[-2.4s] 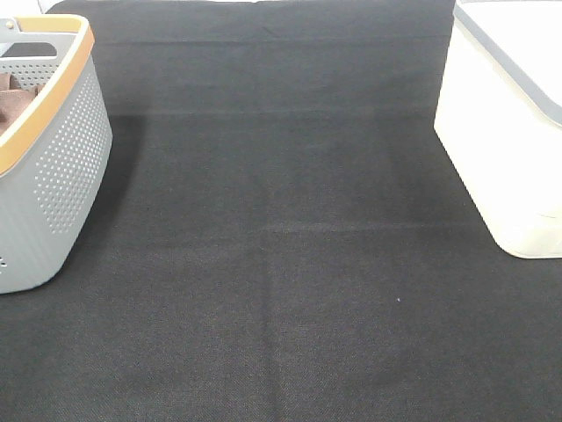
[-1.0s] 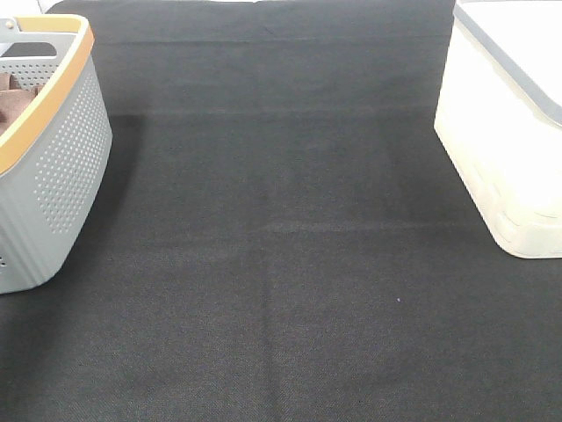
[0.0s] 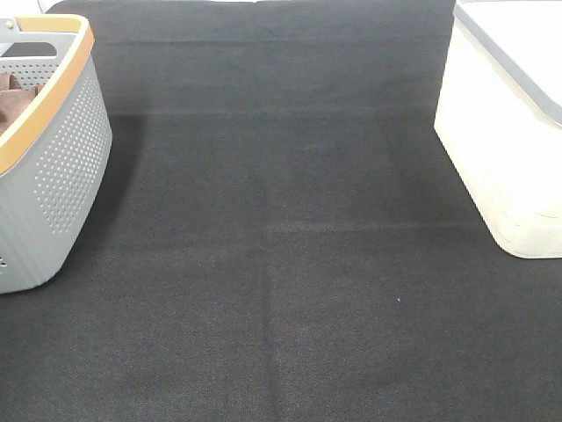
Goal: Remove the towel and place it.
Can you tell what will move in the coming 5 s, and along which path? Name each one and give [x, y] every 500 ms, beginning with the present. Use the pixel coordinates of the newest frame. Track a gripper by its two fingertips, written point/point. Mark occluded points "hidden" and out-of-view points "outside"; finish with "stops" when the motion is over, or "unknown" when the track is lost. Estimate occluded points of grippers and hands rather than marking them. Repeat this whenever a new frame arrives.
brown towel: [11, 107] [11, 107] [11, 107] [11, 107] [11, 107] [11, 100] [12, 79] [29, 53] [96, 44] [197, 52] [298, 60]

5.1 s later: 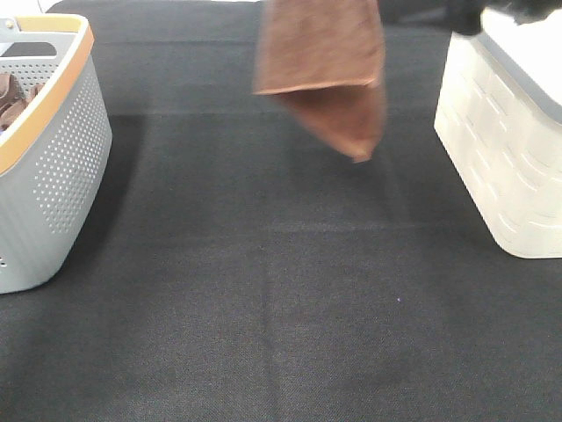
brown towel: [325, 62] [342, 62] [343, 64] [325, 61] [331, 61] [339, 58] [341, 53] [340, 56] [335, 59] [351, 78] [328, 91]
right gripper: [380, 9]/[384, 21] [347, 36]/[351, 49] [352, 47]/[356, 59] [348, 57]/[352, 69] [346, 63]/[350, 75] [340, 67]/[345, 79] [331, 69]/[336, 82] [339, 56]/[343, 69] [349, 55]/[353, 68] [373, 73]/[376, 83] [402, 85]/[407, 94]

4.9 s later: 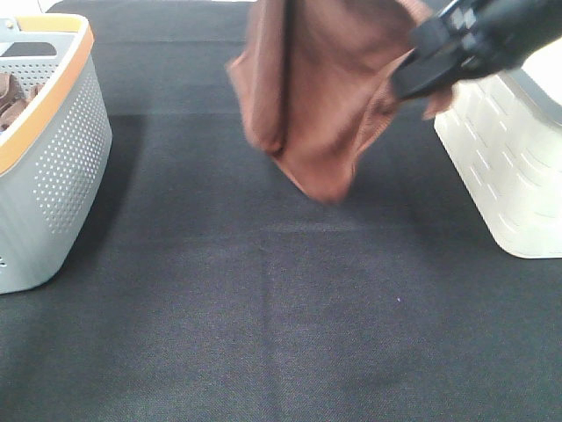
brown towel: [323, 84] [356, 132] [318, 114] [295, 63] [290, 46] [291, 72] [288, 104] [295, 123] [294, 143] [289, 164] [284, 184]
left gripper: outside outside outside outside outside [170, 26]/[177, 26] [160, 87]/[168, 87] [164, 125]/[172, 124] [161, 160]/[168, 159] [154, 194]/[162, 193] [147, 228]/[155, 227]
right gripper: [393, 84]/[396, 93] [462, 87]/[469, 94] [457, 55]/[465, 58] outside outside [380, 26]/[388, 27] [382, 89]/[389, 91] [385, 113]/[392, 115] [388, 145]/[395, 147] [391, 181]/[398, 183] [394, 217]/[401, 219]

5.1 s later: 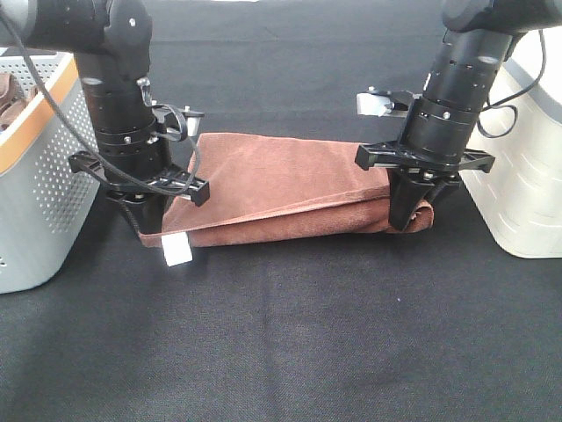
brown towel: [283, 189] [288, 205] [293, 221] stops
left gripper: [145, 237]/[153, 236] [128, 210]/[162, 220] [111, 183]/[171, 203] outside outside outside outside outside outside outside outside
right gripper: [394, 227]/[402, 229] [388, 195]/[415, 196] [382, 162]/[429, 164] outside outside outside outside outside outside outside outside

